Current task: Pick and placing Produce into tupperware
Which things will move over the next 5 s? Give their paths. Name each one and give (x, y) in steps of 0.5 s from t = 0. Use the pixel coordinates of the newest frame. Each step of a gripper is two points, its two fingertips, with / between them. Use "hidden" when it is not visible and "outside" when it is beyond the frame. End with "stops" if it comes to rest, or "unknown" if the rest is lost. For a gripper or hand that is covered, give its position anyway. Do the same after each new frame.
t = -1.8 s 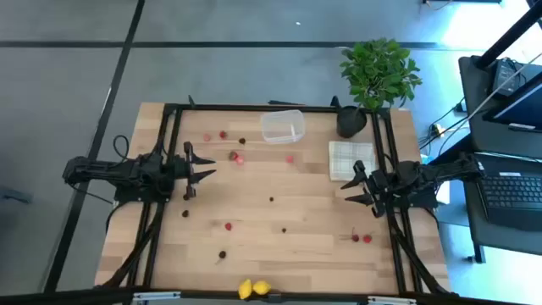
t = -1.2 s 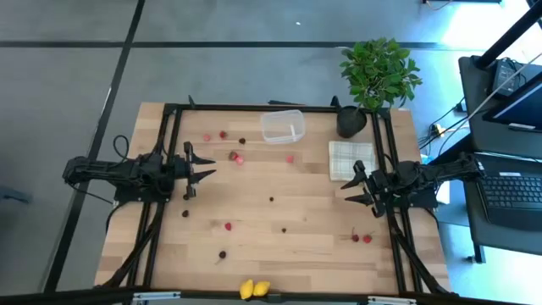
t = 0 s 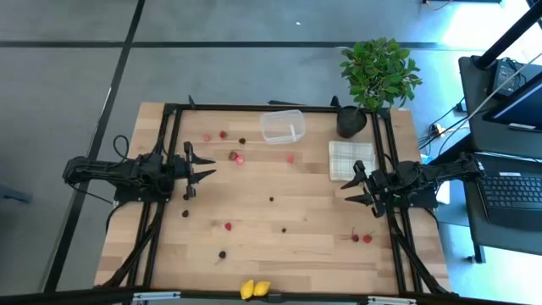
robot's right gripper: (345, 199)/(341, 189) (346, 199)/(342, 188) (346, 199)/(342, 188) (347, 197)/(343, 187) (338, 179)/(337, 169) (316, 172)/(318, 161) (296, 161)/(299, 152) (294, 159)/(296, 150) (289, 162)/(294, 150) stops

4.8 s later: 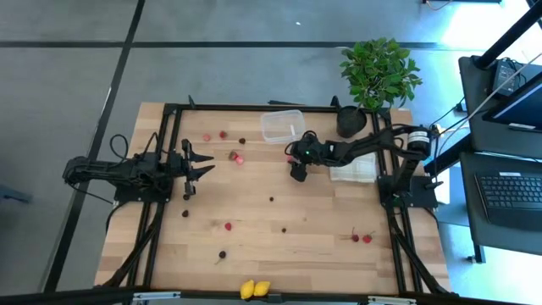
pink raspberry: (290, 158) (290, 158) (290, 158) (287, 137) (283, 110) (290, 92) hidden hidden hidden hidden hidden
robot's right gripper: (288, 162)/(293, 151) (288, 161)/(292, 152) (290, 158)/(291, 154) (277, 158)/(279, 154) (277, 120)/(279, 116) (290, 100)/(294, 96) (285, 117)/(287, 113) (284, 130)/(286, 127) stops

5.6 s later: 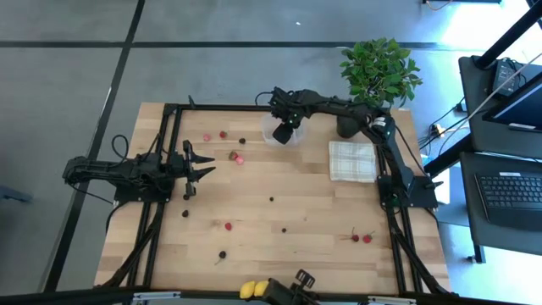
robot's right gripper: (285, 131)/(288, 127) (281, 123)/(285, 118) (274, 168)/(275, 161) (266, 190)/(265, 182) (264, 191)/(263, 182) (267, 191)/(267, 182) (275, 194)/(274, 186) (275, 197)/(274, 189) (270, 200)/(270, 192) stops

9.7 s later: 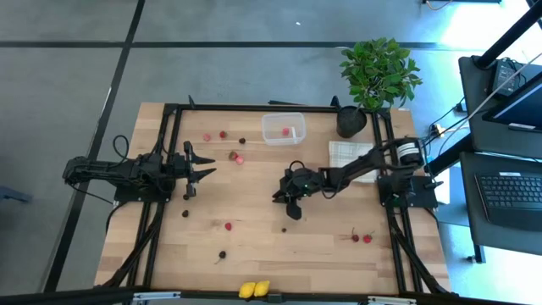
pink raspberry: (285, 131) (285, 131) (285, 131) hidden hidden hidden hidden hidden (296, 136) hidden (296, 136)
small dark berry: (274, 199) (271, 197) (267, 164) hidden hidden hidden hidden hidden hidden hidden hidden
robot's right gripper: (273, 202)/(273, 198) (269, 198)/(269, 194) (266, 154)/(267, 151) (283, 126)/(285, 124) (290, 129)/(292, 128) (289, 131)/(291, 129) (289, 131)/(291, 129) (288, 131)/(292, 128) (283, 125)/(287, 121) (280, 146)/(282, 141) (286, 201)/(286, 195)

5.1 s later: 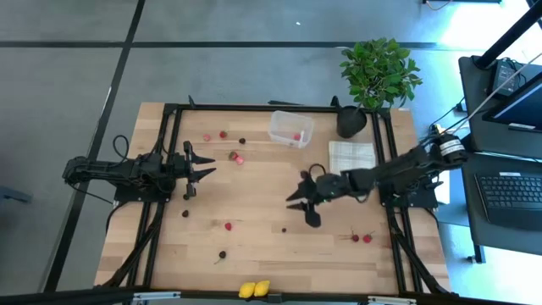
small dark berry: (284, 230) (284, 230) (284, 230) (283, 229) (283, 228) (283, 228) (276, 182) hidden hidden hidden hidden
robot's right gripper: (287, 208)/(286, 201) (280, 229)/(278, 223) (281, 235)/(279, 228) (283, 233)/(282, 226) (284, 229)/(283, 226) (282, 229)/(282, 226) (274, 184)/(275, 181) (280, 123)/(282, 121) (280, 111)/(281, 109) (290, 124)/(291, 122) (290, 129)/(291, 127)

